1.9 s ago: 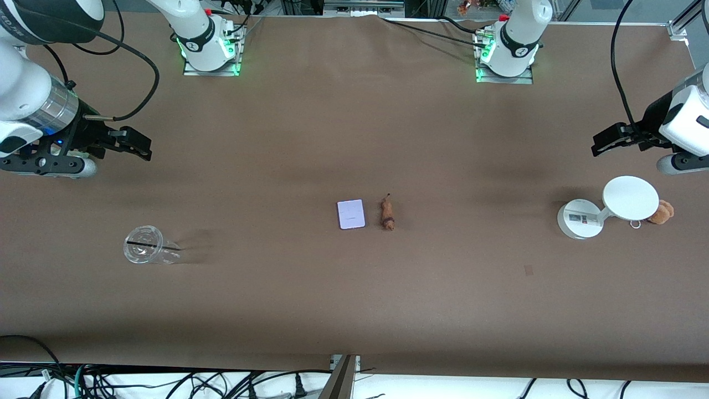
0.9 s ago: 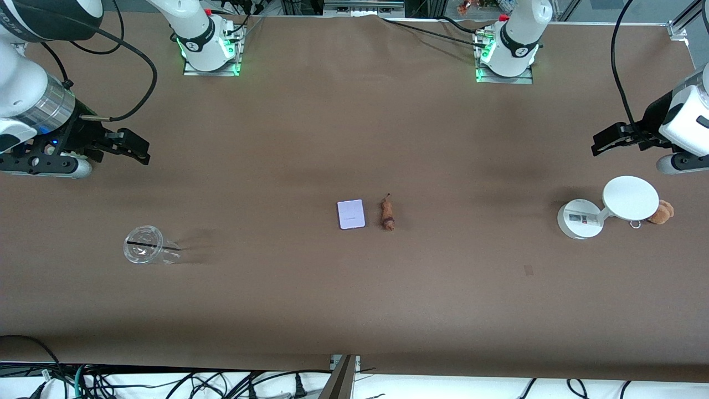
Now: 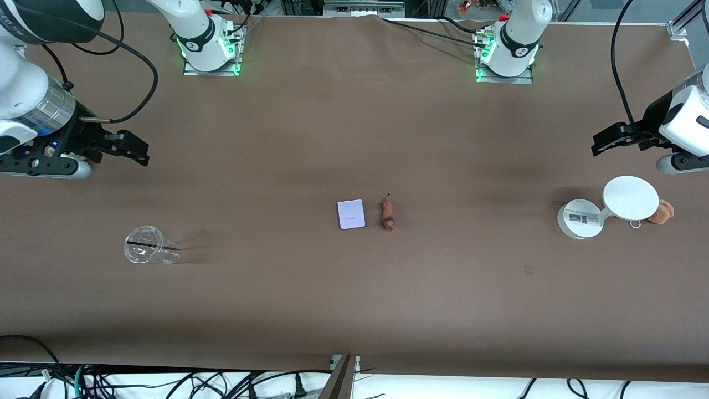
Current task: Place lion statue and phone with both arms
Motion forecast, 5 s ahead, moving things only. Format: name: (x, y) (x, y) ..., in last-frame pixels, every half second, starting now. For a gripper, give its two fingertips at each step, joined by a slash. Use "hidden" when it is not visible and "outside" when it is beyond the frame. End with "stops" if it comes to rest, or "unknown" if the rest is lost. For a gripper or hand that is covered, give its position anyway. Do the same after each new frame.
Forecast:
robot's left gripper: (594, 151)/(637, 146) (594, 151)/(637, 146) (594, 152)/(637, 147) (576, 160)/(619, 157) (544, 168)/(585, 168) (507, 184)/(546, 185) (454, 202)/(491, 203) (441, 212)/(476, 212) (435, 215)/(469, 215) (408, 218)/(441, 216) (390, 212)/(421, 210)
robot's right gripper: (103, 160)/(146, 163) (106, 160)/(151, 162) (104, 160)/(149, 163) (114, 165)/(158, 164) (164, 178)/(204, 168) (269, 198)/(302, 188) (327, 208)/(357, 201) (342, 210)/(369, 202) (329, 220)/(358, 212) (291, 228)/(323, 221) (279, 230)/(311, 224)

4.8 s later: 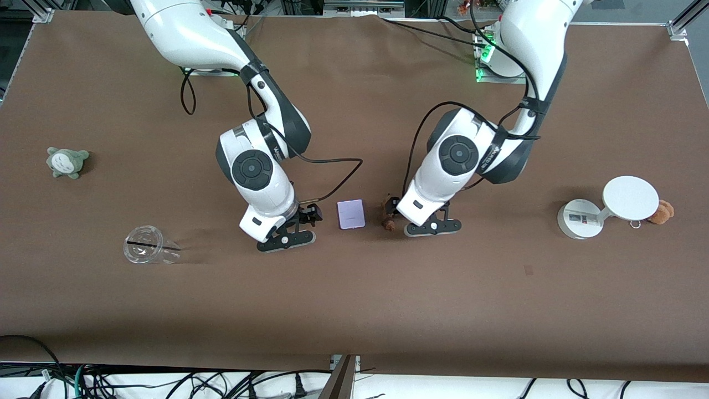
lavender folded phone: (351, 214) (351, 214) (351, 214) (351, 214) (351, 214) (351, 214) (353, 214) (353, 215) (351, 219) (307, 236) (259, 251)
small brown lion statue: (388, 214) hidden hidden hidden hidden (495, 244) (526, 236) (545, 225) (554, 215) (551, 217) (549, 219)
robot's left gripper: (394, 214)/(425, 212) (378, 213)/(408, 211) (373, 216)/(402, 214) (377, 217)/(395, 216) (399, 222)/(411, 220) (473, 245)/(485, 244) (521, 239)/(533, 238) (534, 225)/(546, 224) (548, 222)/(560, 220) (545, 224)/(556, 223) (540, 225)/(558, 224)
robot's right gripper: (279, 230)/(311, 224) (275, 231)/(307, 225) (273, 232)/(304, 226) (274, 231)/(306, 226) (281, 227)/(313, 221) (325, 216)/(354, 210) (340, 215)/(367, 207) (339, 217)/(366, 209) (338, 220)/(361, 214) (300, 240)/(325, 235) (234, 248)/(261, 245)

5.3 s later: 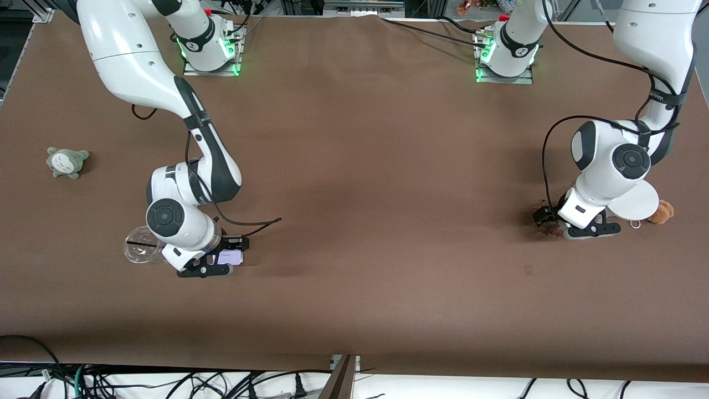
robot's left gripper: (538, 224)/(568, 221) (520, 211)/(552, 205) (563, 207)/(600, 199) (622, 174)/(664, 168) (610, 162)/(650, 155) (599, 157)/(641, 151) (605, 156)/(647, 150) stops
robot's right gripper: (215, 249)/(241, 248) (226, 252)/(251, 250) (223, 253)/(252, 251) (201, 234)/(235, 232) (165, 184)/(205, 181) (136, 175)/(179, 174) (119, 158)/(163, 158) (120, 147)/(162, 151) (117, 149)/(159, 152) (110, 150)/(151, 153) (109, 150)/(151, 153)

